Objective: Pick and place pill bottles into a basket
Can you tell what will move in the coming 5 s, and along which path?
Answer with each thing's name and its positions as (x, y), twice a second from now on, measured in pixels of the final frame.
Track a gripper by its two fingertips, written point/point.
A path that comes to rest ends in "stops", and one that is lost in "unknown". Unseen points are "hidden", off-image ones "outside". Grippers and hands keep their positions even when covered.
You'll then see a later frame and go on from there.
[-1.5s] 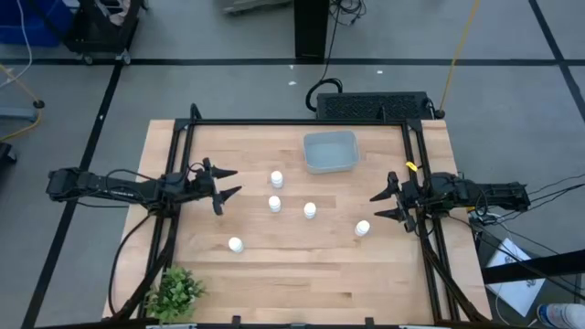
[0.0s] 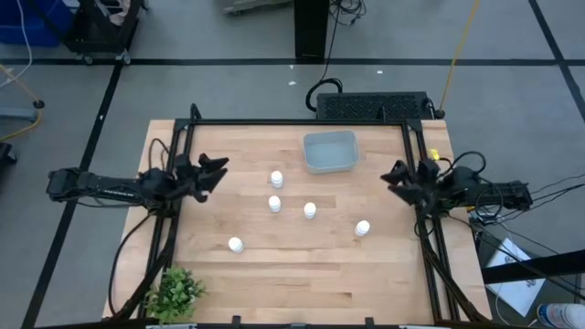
white pill bottle: (362, 228) (362, 228) (362, 228) (362, 228) (362, 228) (362, 228) (362, 228) (362, 228) (362, 228) (358, 223) (349, 194)
robot's left gripper: (229, 160)/(227, 170) (255, 171)/(253, 187) (264, 176)/(263, 193) stops
robot's right gripper: (389, 183)/(382, 175) (373, 212)/(364, 203) (351, 225)/(353, 212) (355, 226)/(360, 215) (358, 226)/(367, 211) (359, 229)/(368, 214) (361, 233)/(370, 220) (360, 232)/(368, 220) (359, 232)/(365, 223) (358, 229)/(363, 221) (347, 197)/(352, 189)

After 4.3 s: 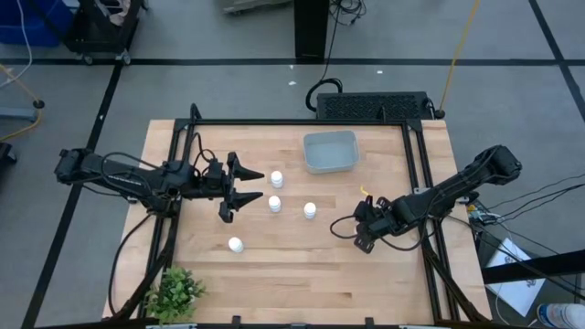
white pill bottle: (361, 228) (354, 216) (342, 161) (333, 134) (326, 119) hidden hidden hidden hidden hidden hidden
robot's right gripper: (360, 231)/(364, 223) (352, 217)/(357, 209) (341, 164)/(347, 156) (334, 128)/(341, 121) (327, 124)/(333, 118) (333, 133)/(340, 129) (332, 143)/(338, 139) (334, 146)/(340, 141) (334, 145)/(341, 140) (332, 140)/(341, 134) (323, 140)/(331, 132)

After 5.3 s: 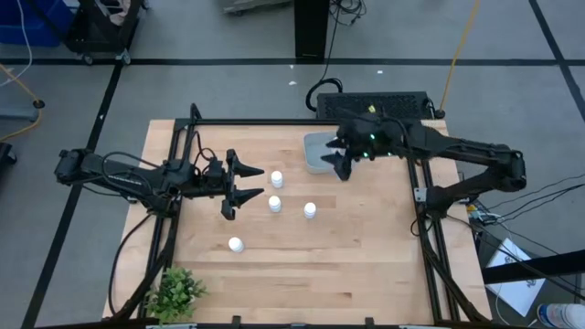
robot's right gripper: (321, 158)/(326, 147) (314, 190)/(314, 176) (327, 205)/(324, 191) (316, 208)/(317, 193) (314, 198)/(316, 185) (307, 199)/(311, 185) (304, 205)/(310, 190) (304, 211)/(309, 196) (307, 212)/(312, 198) (307, 214)/(312, 202) (306, 213)/(309, 204)

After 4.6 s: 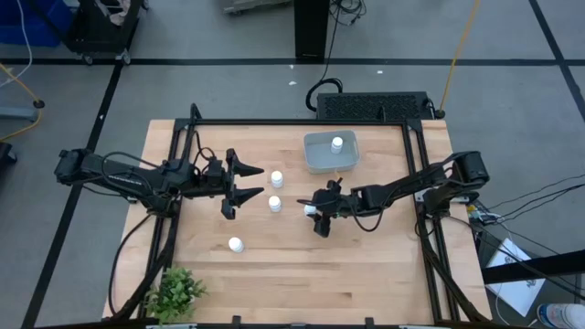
white pill bottle: (310, 210) (308, 211) (319, 189) (330, 167) (339, 149) (346, 139) (345, 144) (342, 150) stops
robot's right gripper: (307, 214)/(311, 203) (306, 213)/(309, 204) (306, 205)/(309, 197) (325, 172)/(331, 163) (340, 145)/(347, 138) (341, 140)/(348, 134) (338, 149)/(344, 144) (337, 153)/(343, 149) stops

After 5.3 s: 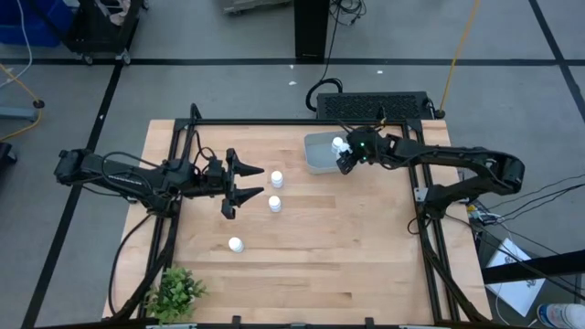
robot's left gripper: (264, 171)/(264, 188) (264, 171)/(264, 188) (264, 170)/(264, 188) (264, 170)/(264, 188) (265, 171)/(265, 188) (264, 161)/(269, 174) (270, 143)/(279, 153) (273, 151)/(283, 159) (273, 159)/(283, 168) (272, 165)/(282, 174) (272, 169)/(281, 179)
robot's right gripper: (340, 153)/(347, 147) (339, 156)/(346, 151) (339, 158)/(345, 153) (337, 158)/(345, 152) (339, 156)/(347, 149) (338, 189)/(339, 177) (357, 206)/(353, 190) (371, 218)/(365, 201) stops

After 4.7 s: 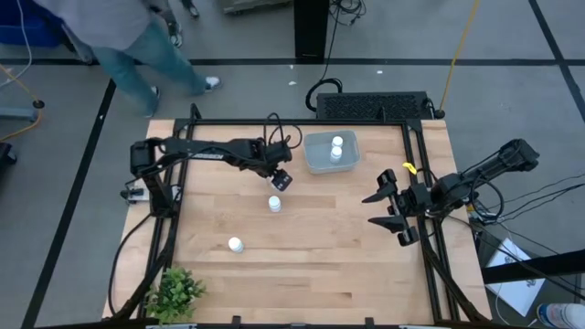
white pill bottle: (275, 181) (267, 180) hidden hidden hidden hidden (263, 178) hidden hidden hidden (304, 178)
robot's left gripper: (272, 168)/(281, 177) (272, 166)/(282, 175) (253, 168)/(264, 178) (255, 167)/(269, 179) (259, 167)/(273, 180) (256, 169)/(269, 182) (258, 170)/(271, 183) (260, 173)/(268, 181) (262, 172)/(268, 179) (273, 165)/(279, 172) (292, 146)/(295, 149)

